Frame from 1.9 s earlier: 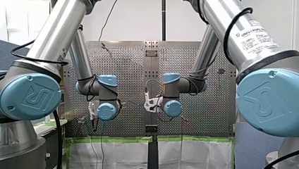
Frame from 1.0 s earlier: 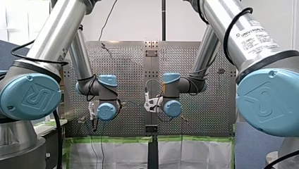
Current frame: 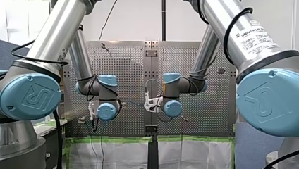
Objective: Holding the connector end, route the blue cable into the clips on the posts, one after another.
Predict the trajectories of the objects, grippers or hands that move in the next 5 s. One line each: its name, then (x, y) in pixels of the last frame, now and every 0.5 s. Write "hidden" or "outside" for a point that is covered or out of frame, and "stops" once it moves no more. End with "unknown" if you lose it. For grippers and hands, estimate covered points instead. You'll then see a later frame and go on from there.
robot's left gripper: (118, 103) (118, 103) (118, 103) (118, 103) (118, 103) (118, 103) (118, 103) (117, 103) (117, 103) (120, 107) (118, 112)
robot's right gripper: (159, 100) (159, 100) (159, 100) (159, 100) (159, 100) (159, 100) (159, 100) (159, 100) (157, 113) stops

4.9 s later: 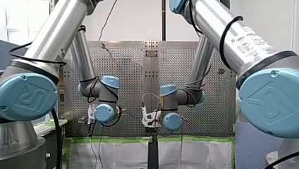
blue cable: (102, 132) (104, 126) (105, 120) (107, 115) (101, 105) (93, 97) (88, 92) (84, 89) (82, 86) (82, 84) (84, 84)
robot's left gripper: (119, 111) (118, 107) (118, 100) (116, 91) (110, 78) (104, 67) (100, 59) (93, 53) (88, 48) (89, 47) (94, 45)
robot's right gripper: (157, 115) (162, 106) (161, 88) (153, 66) (148, 60) (147, 70) (143, 66) (142, 57) (141, 54) (143, 51) (147, 51)

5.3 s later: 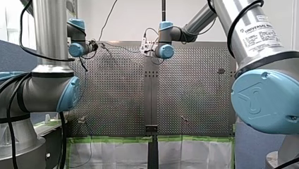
blue cable: (85, 84) (85, 84) (87, 84) (88, 84) (89, 84) (91, 84) (90, 84) (88, 84) (89, 84) (91, 84) (94, 84)
robot's left gripper: (96, 45) (95, 46) (96, 46) (96, 46) (98, 47) (98, 50) (98, 50) (96, 43) (95, 47) (98, 54) (97, 55)
robot's right gripper: (150, 52) (151, 52) (152, 52) (154, 52) (157, 52) (163, 51) (165, 51) (164, 51) stops

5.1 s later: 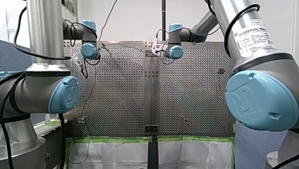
robot's left gripper: (97, 54) (99, 53) (95, 51) (98, 44) (99, 47) (98, 50) (101, 46) (102, 41) (101, 43) stops

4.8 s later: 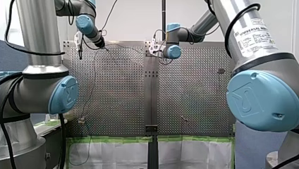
blue cable: (94, 84) (94, 84) (94, 84) (94, 84) (94, 83) (94, 83) (94, 83) (94, 82) (93, 79) (92, 76) (91, 68)
robot's left gripper: (103, 44) (104, 43) (107, 45) (109, 43) (112, 45) (114, 45) (114, 44) (113, 44) (113, 44) (119, 50) (126, 63)
robot's right gripper: (159, 53) (159, 53) (159, 53) (159, 53) (159, 53) (159, 53) (158, 53) (158, 53) (158, 54) (159, 60) (160, 69)

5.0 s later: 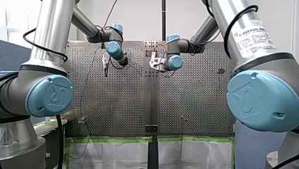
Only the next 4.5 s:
blue cable: (91, 68) (90, 59) (93, 55) (98, 53) (101, 55) (104, 58) (106, 62) (108, 65) (109, 67) (111, 68)
robot's left gripper: (126, 63) (134, 76) (139, 87) (139, 99) (140, 109) (141, 120) (144, 132) (148, 141) (149, 139) (159, 128)
robot's right gripper: (160, 69) (160, 84) (161, 96) (162, 109) (164, 121) (166, 133) (171, 142) (177, 138) (184, 133) (192, 138)

